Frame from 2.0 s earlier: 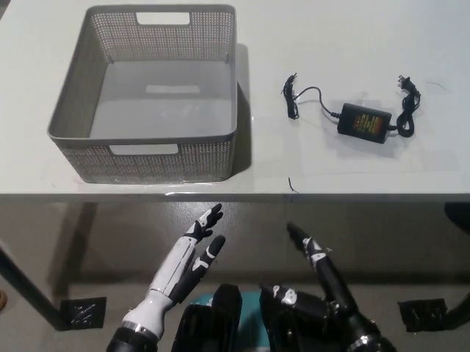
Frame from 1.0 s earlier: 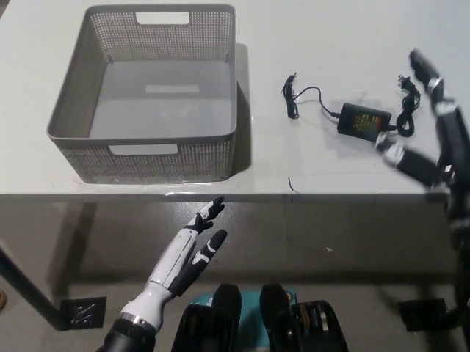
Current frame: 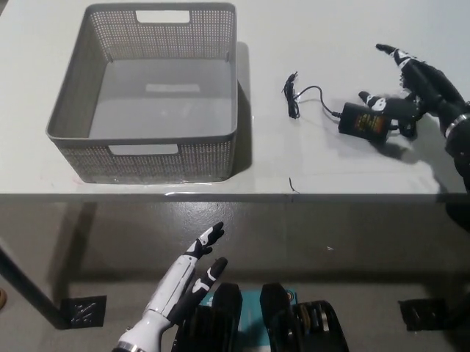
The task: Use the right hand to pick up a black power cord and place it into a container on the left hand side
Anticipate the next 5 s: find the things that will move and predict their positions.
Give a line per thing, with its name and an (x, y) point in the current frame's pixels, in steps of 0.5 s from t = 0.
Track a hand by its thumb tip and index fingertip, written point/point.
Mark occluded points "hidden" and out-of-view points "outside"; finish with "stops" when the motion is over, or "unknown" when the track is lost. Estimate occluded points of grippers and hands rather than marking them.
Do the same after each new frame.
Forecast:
black power cord with adapter: (361, 117) (361, 117) (361, 117) (361, 117) (361, 117) (362, 116) (363, 107) (363, 93) hidden hidden hidden
left hand: (225, 260)/(222, 223) (228, 261)/(225, 225) (230, 259)/(227, 224) (235, 255)/(229, 218) (244, 256)/(231, 215) (248, 253)/(233, 210) (248, 252)/(233, 210) (250, 249)/(235, 206) (251, 250)/(237, 207) (252, 251)/(238, 209) (254, 254)/(240, 211)
right hand: (361, 94)/(377, 46) (347, 117)/(361, 67) (355, 122)/(363, 74) (365, 128)/(370, 80) (358, 143)/(365, 100) (356, 142)/(361, 103) (363, 127)/(362, 87) (366, 96)/(369, 62) (375, 16)/(381, 10) outside outside

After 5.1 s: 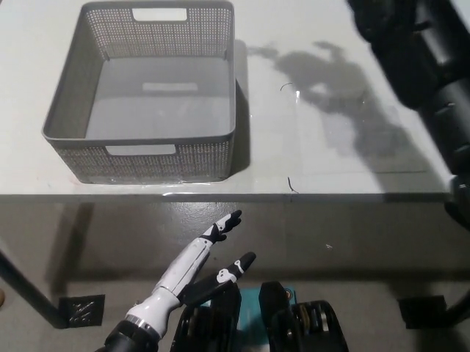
black power cord with adapter: hidden hidden (106, 15) (153, 76) (157, 131) stops
left hand: (254, 254)/(240, 211) (256, 260)/(243, 215) (260, 271)/(251, 224) (271, 287)/(267, 235) (275, 289)/(272, 237) (275, 288)/(276, 237) (274, 286)/(274, 238) (266, 268)/(262, 224) (241, 232)/(242, 195) (237, 230)/(241, 194) (244, 238)/(244, 202)
right hand: outside outside (106, 23)/(110, 6) (145, 83)/(140, 30) (148, 109)/(152, 40) (166, 91)/(180, 27) (229, 29)/(276, 0) (305, 67)/(367, 44) (314, 216)/(345, 148) (286, 264)/(305, 209) (272, 274)/(291, 221)

